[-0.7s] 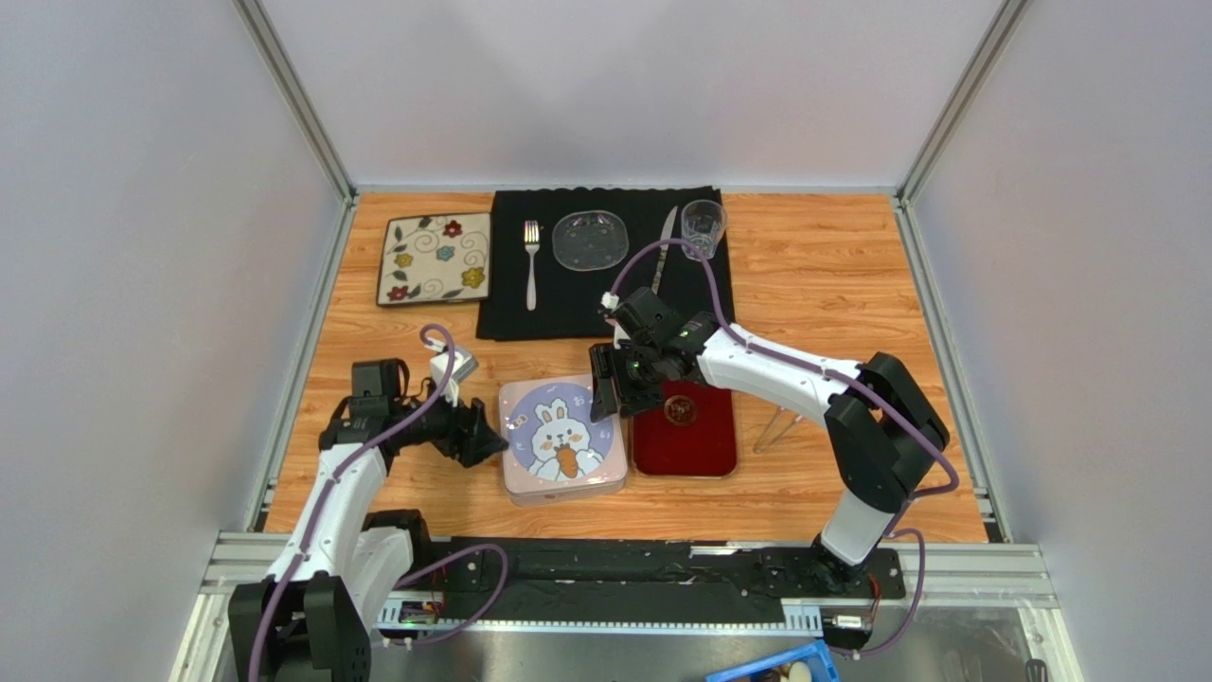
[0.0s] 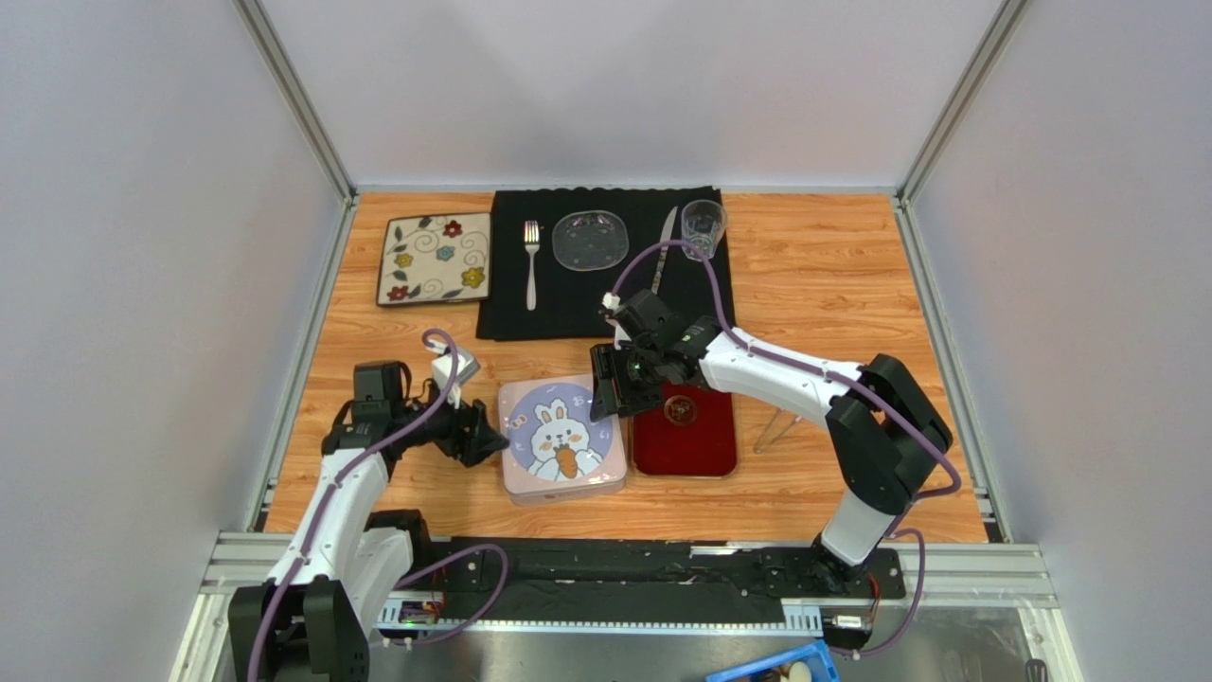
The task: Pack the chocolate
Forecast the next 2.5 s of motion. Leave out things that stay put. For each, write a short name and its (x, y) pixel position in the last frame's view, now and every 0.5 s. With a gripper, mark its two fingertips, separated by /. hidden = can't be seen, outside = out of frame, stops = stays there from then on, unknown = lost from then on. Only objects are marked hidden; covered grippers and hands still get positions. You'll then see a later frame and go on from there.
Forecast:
robot's left gripper: (484, 420)/(508, 441) (486, 419)/(509, 442) (484, 421)/(508, 444) (474, 398)/(503, 421) (457, 392)/(493, 414) (453, 390)/(491, 411)
robot's right gripper: (592, 417)/(617, 413) (585, 406)/(609, 403) (631, 391)/(633, 391) (631, 402)/(632, 402) (640, 393)/(674, 390) (661, 395)/(700, 391)

